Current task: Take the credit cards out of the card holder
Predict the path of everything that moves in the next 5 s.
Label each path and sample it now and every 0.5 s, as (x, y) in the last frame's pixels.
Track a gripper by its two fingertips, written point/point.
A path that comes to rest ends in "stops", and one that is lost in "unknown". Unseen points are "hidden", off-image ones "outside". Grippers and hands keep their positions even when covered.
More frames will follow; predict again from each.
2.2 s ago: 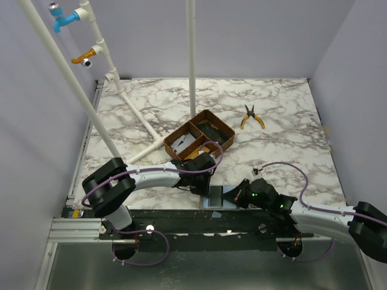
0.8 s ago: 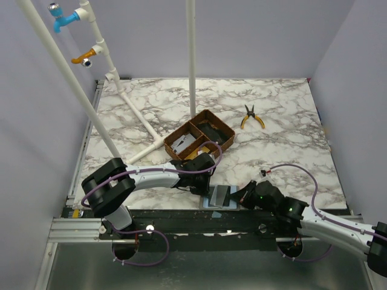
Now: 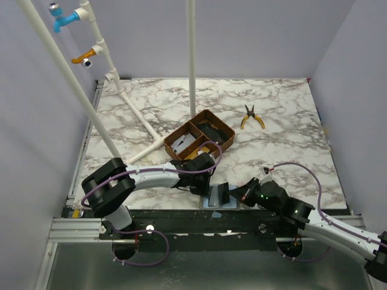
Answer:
black credit card: (224, 194) (228, 195) (229, 195) (229, 192) (227, 190) (223, 182) (218, 178) (215, 175) (215, 175) (213, 165) (214, 142)
robot's left gripper: (209, 196)/(209, 196) (208, 196)/(208, 196) (204, 196)/(204, 196) (204, 191)/(204, 191) (198, 181)/(209, 183) (199, 179)/(212, 179) (206, 178)/(215, 176) (213, 178)/(215, 177) (214, 178)/(214, 178) (211, 169)/(211, 169) (213, 143)/(213, 143)
robot's right gripper: (229, 192)/(229, 192) (235, 194)/(235, 194) (236, 193)/(236, 193) (234, 190)/(234, 190) (233, 188)/(233, 188) (229, 181)/(229, 181) (224, 175)/(224, 175) (221, 173)/(221, 173) (217, 170)/(226, 181) (225, 169)/(236, 180) (228, 168)/(240, 179)

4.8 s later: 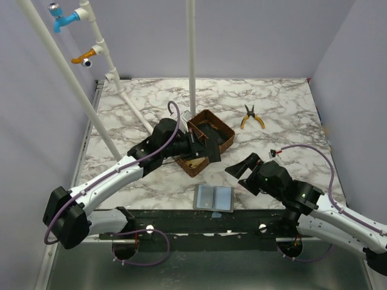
black credit card: (213, 150) (216, 133) (214, 130) (213, 130) (213, 134) stops
robot's left gripper: (212, 153)/(212, 153) (215, 134)/(215, 134) (214, 129)/(214, 129) (211, 128)/(217, 125) (209, 127)/(219, 121) (205, 132)/(215, 127) (195, 150)/(206, 148) (185, 163)/(196, 162) (179, 168)/(190, 166) (176, 170)/(187, 168) (176, 171)/(187, 169)
robot's right gripper: (227, 169)/(238, 180) (231, 168)/(245, 178) (233, 171)/(250, 180) (234, 172)/(252, 180) (235, 172)/(252, 180) (235, 173)/(252, 181) (231, 171)/(249, 179) (223, 176)/(242, 182) (211, 182)/(231, 185) (205, 192)/(219, 192) (202, 194)/(215, 194)

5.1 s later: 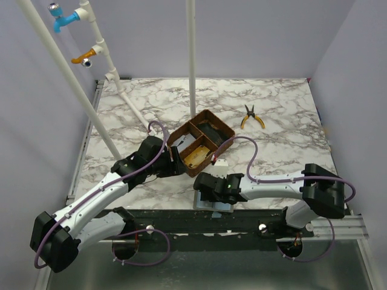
grey card holder with blue sleeves: (214, 198) (212, 198) (210, 197) (209, 196) (209, 196) (210, 195) (213, 195) (216, 194) (221, 194) (222, 195) (212, 195)
robot's left gripper: (176, 171)/(187, 169) (175, 173)/(187, 171) (181, 179)/(185, 178) (191, 190)/(191, 190) (194, 194)/(194, 194) (196, 195)/(196, 195) (201, 196)/(201, 196) (205, 196)/(205, 196) (210, 195)/(210, 195) (212, 195)/(212, 195) (214, 198)/(214, 198)
robot's right gripper: (203, 194)/(215, 194) (207, 196)/(212, 196) (211, 194)/(211, 194) (209, 193)/(209, 193) (209, 193)/(209, 193) (209, 193)/(209, 193) (208, 193)/(208, 193) (208, 189)/(214, 191) (219, 184)/(230, 187) (234, 192)/(243, 195) (226, 188)/(228, 189)

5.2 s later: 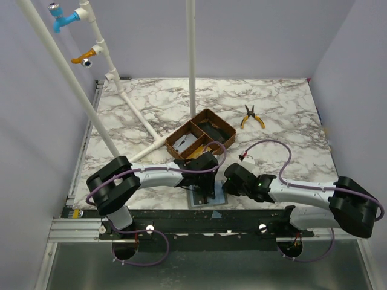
robot's left gripper: (215, 197)/(215, 197) (217, 195)/(217, 195) (219, 193)/(221, 194) (217, 190)/(220, 191) (196, 190)/(199, 191) (194, 189)/(195, 189) (197, 189)/(197, 189) (198, 189)/(198, 189) (192, 190)/(192, 190) stops
robot's right gripper: (223, 187)/(226, 187) (222, 182)/(226, 183) (222, 176)/(227, 178) (221, 174)/(225, 175) (209, 181)/(213, 182) (203, 186)/(207, 187) (202, 189)/(205, 190) (205, 190)/(205, 190) stops

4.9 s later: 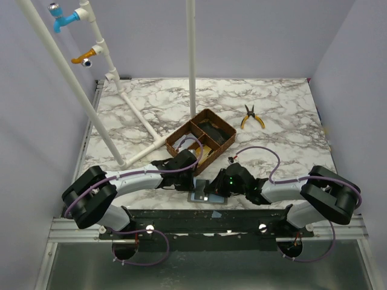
black credit card with chip: (202, 190) (204, 190) (209, 191) (216, 191) (217, 186) (216, 174) (221, 148) (222, 134) (217, 133) (213, 133) (213, 133)
robot's left gripper: (195, 191)/(195, 191) (195, 190)/(195, 190) (195, 190)/(195, 190) (195, 190)/(195, 190) (192, 186)/(194, 186) (183, 177)/(200, 178) (179, 176)/(197, 176) (178, 177)/(196, 177) (178, 177)/(197, 178) (177, 180)/(196, 180) (178, 185)/(196, 184)
robot's right gripper: (205, 190)/(206, 191) (208, 191)/(208, 191) (213, 190)/(213, 190) (220, 190)/(220, 190) (220, 184)/(220, 184) (221, 179)/(221, 179) (224, 146)/(224, 146) (222, 127)/(222, 127) (215, 125)/(227, 129) (220, 138)/(235, 142) (223, 169)/(238, 172)

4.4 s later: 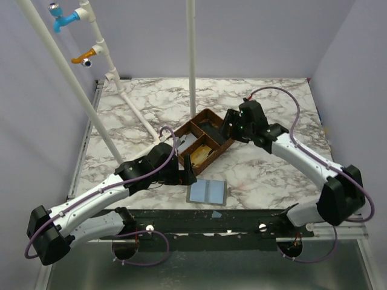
robot's left gripper: (177, 179)/(196, 179) (177, 184)/(195, 184) (179, 189)/(197, 188) (184, 190)/(199, 189) (190, 190)/(198, 189) (194, 194)/(196, 194) (200, 196)/(201, 196) (203, 193)/(204, 193) (200, 189)/(203, 189) (188, 187)/(190, 187) (179, 184)/(182, 184)
robot's right gripper: (218, 132)/(232, 136) (224, 163)/(239, 167) (221, 188)/(236, 191) (225, 191)/(230, 193) (230, 194)/(230, 194) (226, 190)/(226, 190) (217, 184)/(217, 184) (214, 189)/(215, 190) (211, 187)/(212, 187) (201, 185)/(202, 185) (189, 189)/(199, 188)

